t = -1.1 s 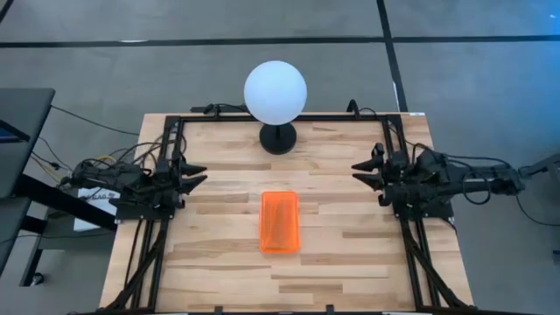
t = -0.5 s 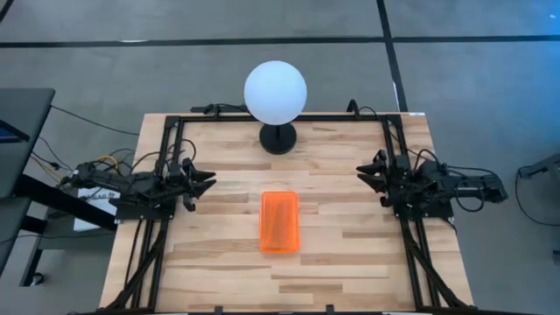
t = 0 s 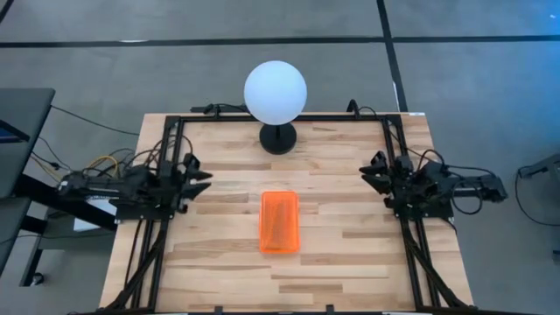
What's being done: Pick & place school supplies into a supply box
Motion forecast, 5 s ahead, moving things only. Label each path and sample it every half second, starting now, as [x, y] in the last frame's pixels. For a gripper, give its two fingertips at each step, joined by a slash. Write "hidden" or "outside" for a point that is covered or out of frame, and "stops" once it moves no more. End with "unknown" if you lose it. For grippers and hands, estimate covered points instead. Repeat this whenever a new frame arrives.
robot's left gripper: [211, 177]/[209, 184] [222, 174]/[221, 180] [222, 168]/[222, 173] [222, 174]/[223, 182] [224, 184]/[224, 192] [224, 192]/[223, 200] stops
robot's right gripper: [361, 176]/[358, 170] [355, 177]/[355, 172] [349, 181]/[349, 178] stops

